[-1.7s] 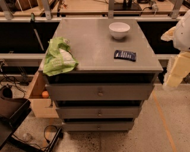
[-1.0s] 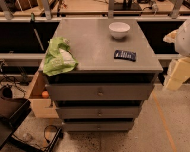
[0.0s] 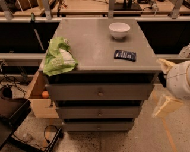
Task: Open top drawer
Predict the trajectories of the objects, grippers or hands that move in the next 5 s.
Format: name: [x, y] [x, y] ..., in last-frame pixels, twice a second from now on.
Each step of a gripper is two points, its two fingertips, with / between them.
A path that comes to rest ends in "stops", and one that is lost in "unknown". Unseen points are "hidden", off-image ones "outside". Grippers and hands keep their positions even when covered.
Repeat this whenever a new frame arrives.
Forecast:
robot gripper: [158, 61]/[155, 116] [152, 61]/[150, 115] [140, 70]/[140, 121] [127, 81]/[129, 129] [119, 85]/[124, 129] [113, 84]/[121, 124] [114, 81]/[120, 120] [116, 80]/[120, 116] [116, 78]/[119, 113] [116, 79]/[118, 110] [117, 83]/[117, 105]

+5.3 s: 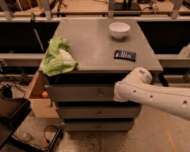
robot gripper: [117, 87]/[117, 101] [117, 88]/[118, 99] [117, 88]/[118, 99] [117, 88]/[118, 99] [117, 88]/[118, 99] [117, 88]/[118, 99] [117, 88]/[118, 99] [117, 88]/[118, 99] [117, 86]/[118, 102] [117, 83]/[118, 108] [118, 78]/[118, 113]

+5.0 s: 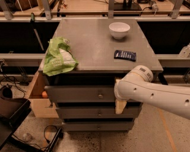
gray wooden drawer: [100, 91] [100, 93] [100, 94] [100, 95] [101, 96] [101, 97] stops
robot gripper: [118, 78]/[118, 113] [119, 86]/[120, 108] [121, 93]/[122, 102] [122, 95]/[124, 104] [124, 97]/[126, 105] [124, 95]/[127, 108] [126, 94]/[129, 109] [139, 98]/[140, 111] [149, 99]/[148, 112] [149, 97]/[148, 111] [130, 88]/[129, 107]

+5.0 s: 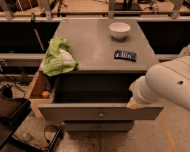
gray wooden drawer: [101, 98] [101, 98] [101, 98] [101, 98] [101, 98] [101, 98] [101, 98] [101, 100] [101, 106] [101, 111] [102, 114]
robot gripper: [130, 88]/[129, 107] [123, 90]/[123, 103] [120, 93]/[119, 98] [115, 96]/[115, 100] [113, 94]/[113, 97] [112, 91]/[112, 94] [112, 93]/[112, 96] [114, 102]/[114, 106] [121, 112]/[122, 115] [131, 123]/[132, 126] [142, 134]/[143, 138]

